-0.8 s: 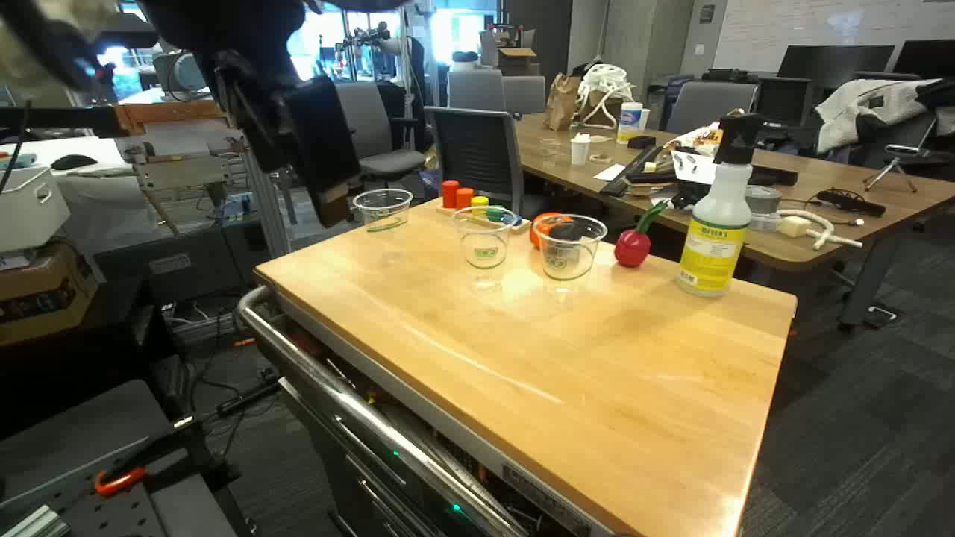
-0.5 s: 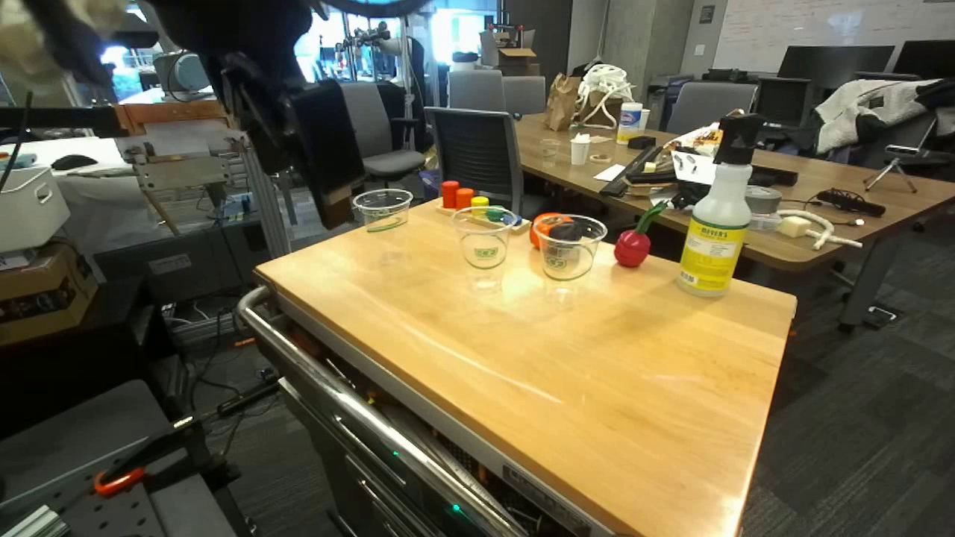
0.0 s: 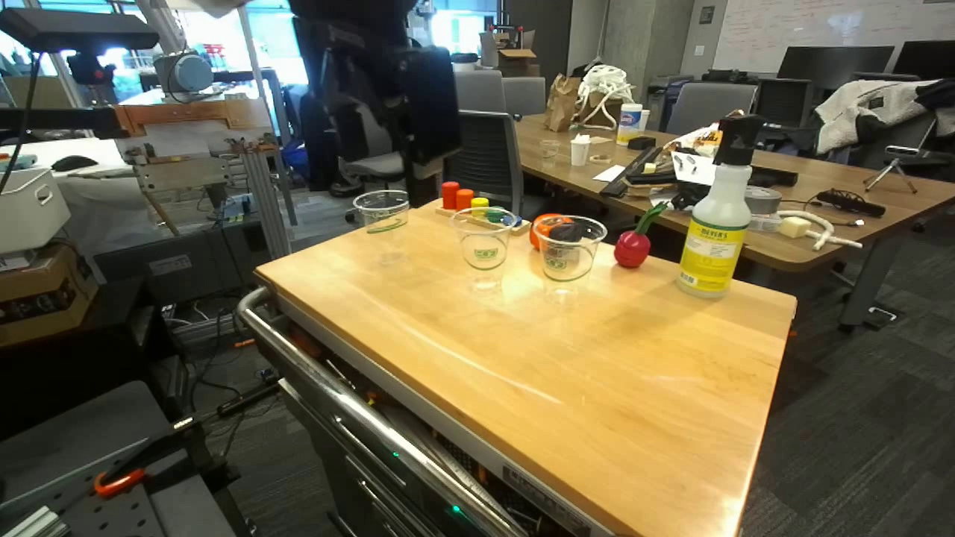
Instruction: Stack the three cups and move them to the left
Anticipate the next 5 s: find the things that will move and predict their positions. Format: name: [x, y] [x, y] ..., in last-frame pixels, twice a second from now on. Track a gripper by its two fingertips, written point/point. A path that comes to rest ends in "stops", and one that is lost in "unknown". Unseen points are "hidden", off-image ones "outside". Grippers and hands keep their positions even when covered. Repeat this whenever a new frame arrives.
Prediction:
clear plastic cup: [567, 255] [567, 255] [567, 255] [567, 255] [567, 255] [563, 254] [556, 212] [538, 167] [488, 130] [454, 162] [456, 187]
gripper: [421, 203]/[357, 164] [558, 213]/[488, 186] [613, 222]/[550, 195] [620, 252]/[561, 222] [610, 266]/[567, 242] [593, 258]/[583, 252] [598, 247]/[595, 245] [561, 142]/[558, 139] [504, 111]/[501, 108] [475, 157]/[473, 153] [479, 182]/[476, 178]

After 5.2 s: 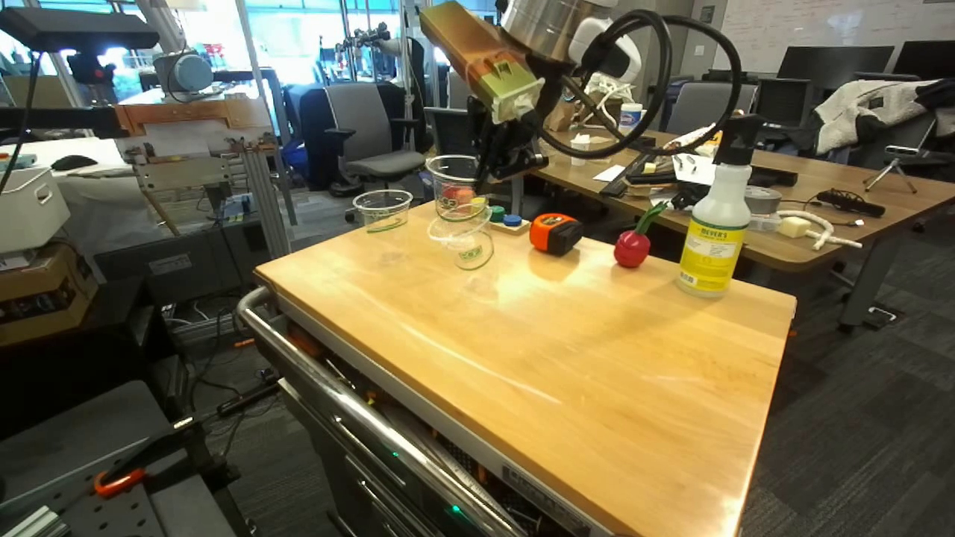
clear plastic cup: [460, 198] [475, 238] [479, 242] [480, 243] [482, 242] [487, 239] [491, 236] [477, 183] [424, 146] [399, 160] [387, 189]
clear plastic cup: [470, 252] [477, 249] [480, 249] [480, 249] [482, 248] [488, 245] [493, 242] [479, 189] [425, 152] [401, 166] [389, 195]
gripper: [481, 196]/[479, 193] [497, 222]/[489, 215] [516, 215]/[481, 189] [526, 228]/[473, 200] [520, 248]/[470, 221] [513, 261]/[490, 247] [507, 244]/[505, 242] [500, 185]/[498, 183] [436, 130]/[434, 129] [402, 149]/[400, 147] [392, 176]/[390, 175]

